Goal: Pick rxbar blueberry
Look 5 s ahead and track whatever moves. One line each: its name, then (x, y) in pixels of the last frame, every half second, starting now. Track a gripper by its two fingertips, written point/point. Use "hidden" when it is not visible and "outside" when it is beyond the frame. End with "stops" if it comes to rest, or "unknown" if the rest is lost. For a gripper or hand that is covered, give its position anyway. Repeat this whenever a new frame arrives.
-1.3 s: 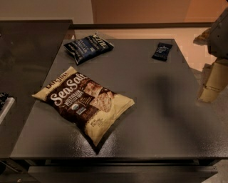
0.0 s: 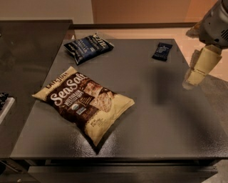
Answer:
robot gripper: (187, 87)/(187, 34) (178, 75)/(186, 28) (170, 70)/(185, 29) (163, 73)/(183, 38) (159, 73)/(181, 42) (157, 70)/(180, 43) (156, 65)/(179, 41) (154, 61)/(177, 40) (155, 60)/(175, 43) (159, 57)/(170, 47) (163, 53)/(165, 51)

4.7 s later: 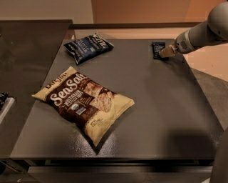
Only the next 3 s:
robot gripper: (161, 55)/(167, 49) (163, 53)/(165, 51) (163, 53)/(165, 50) (163, 49)/(165, 47) (163, 48)/(165, 46) (161, 50)/(167, 44) (154, 57)/(174, 38)

